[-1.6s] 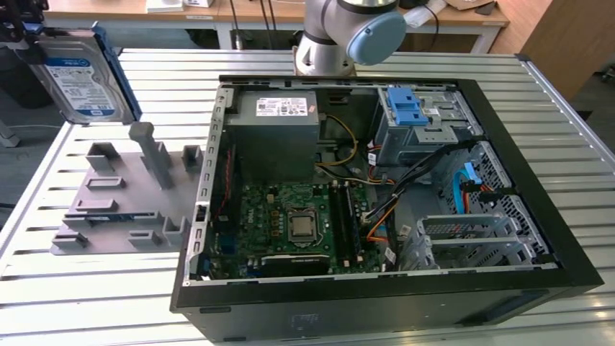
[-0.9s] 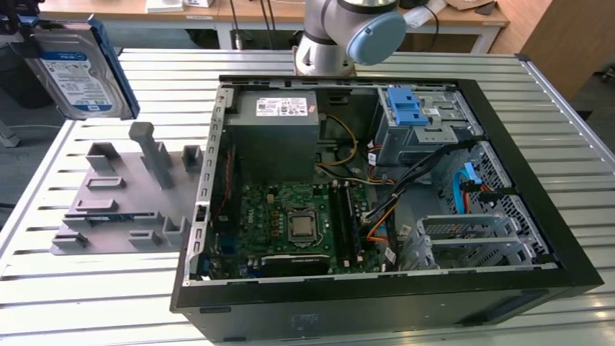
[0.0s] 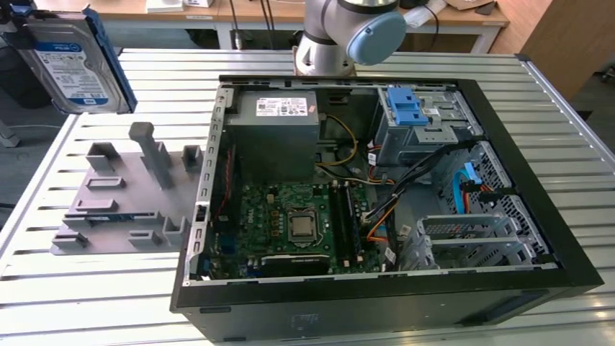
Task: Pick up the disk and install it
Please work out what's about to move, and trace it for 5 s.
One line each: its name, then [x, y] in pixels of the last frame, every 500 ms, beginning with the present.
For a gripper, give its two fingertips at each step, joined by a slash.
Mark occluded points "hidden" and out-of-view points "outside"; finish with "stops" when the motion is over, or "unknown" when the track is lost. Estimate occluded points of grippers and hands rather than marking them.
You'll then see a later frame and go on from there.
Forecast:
hard disk in blue caddy: [76, 62] [74, 59] [71, 55] [68, 51] [65, 46] [63, 41] [60, 37] [57, 33] [55, 29] stops
gripper: [40, 36]/[30, 47] [37, 32]/[27, 42] [35, 27]/[24, 38] [31, 22]/[20, 33] [28, 16]/[16, 27] [25, 11]/[13, 21] [21, 5]/[9, 16] outside/[5, 10] outside/[2, 5] outside outside

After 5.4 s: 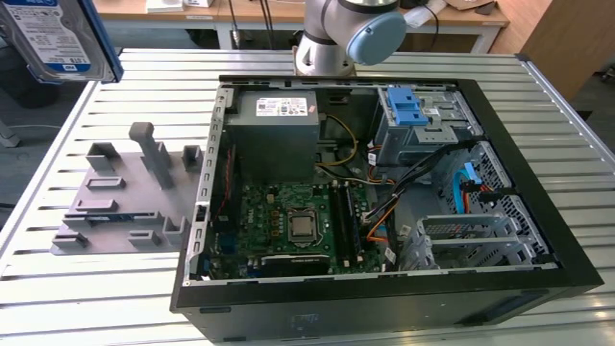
hard disk in blue caddy: [54, 25] [57, 25] [59, 25] [61, 25] [64, 25] [67, 25] [68, 26] [69, 27] [70, 28] stops
gripper: outside outside outside outside/[8, 0] outside/[12, 0] outside/[15, 0] outside/[16, 1] outside/[15, 2] outside/[16, 3] outside/[18, 4] outside/[21, 5]

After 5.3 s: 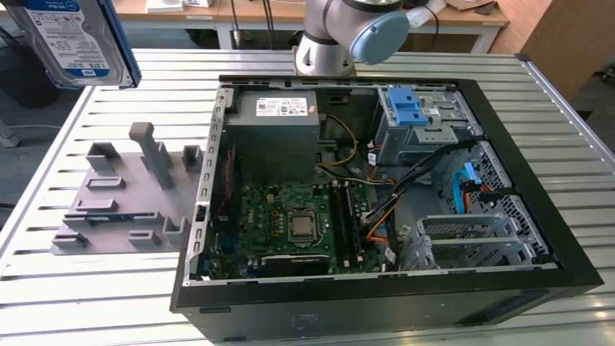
hard disk in blue caddy: [74, 30] [75, 30] [78, 30] [82, 30] [86, 30] [91, 30] [95, 30] [102, 30] [107, 31] [111, 31] [114, 32]
gripper: outside/[22, 5] outside/[22, 5] outside/[24, 5] outside/[29, 5] outside/[33, 5] outside/[39, 5] outside/[46, 6] outside/[53, 6] outside/[58, 6] outside/[63, 7] outside/[67, 8]

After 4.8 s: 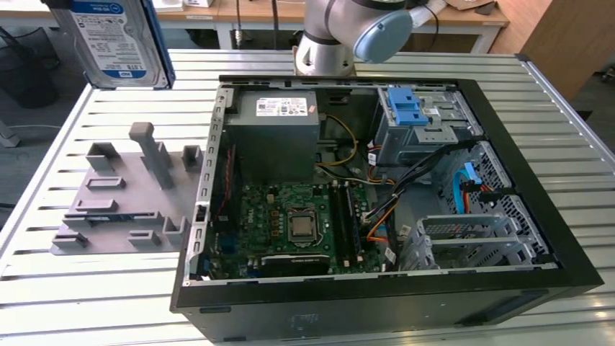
hard disk in blue caddy: [113, 32] [117, 32] [119, 33] [119, 33] [123, 33] [126, 34] [130, 35] [133, 35] stops
gripper: outside/[66, 8] outside/[70, 8] outside/[72, 9] outside/[72, 9] outside/[75, 9] outside/[80, 10] [95, 0]/[86, 11] [98, 1]/[89, 12] stops

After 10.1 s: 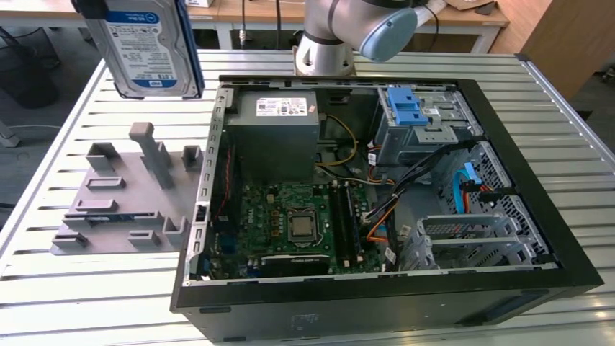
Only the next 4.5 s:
gripper: [110, 6]/[101, 17] [111, 7]/[102, 18] [112, 8]/[103, 19] [113, 9]/[105, 20] [115, 10]/[106, 21] [116, 10]/[108, 22] [117, 11]/[109, 22] stops

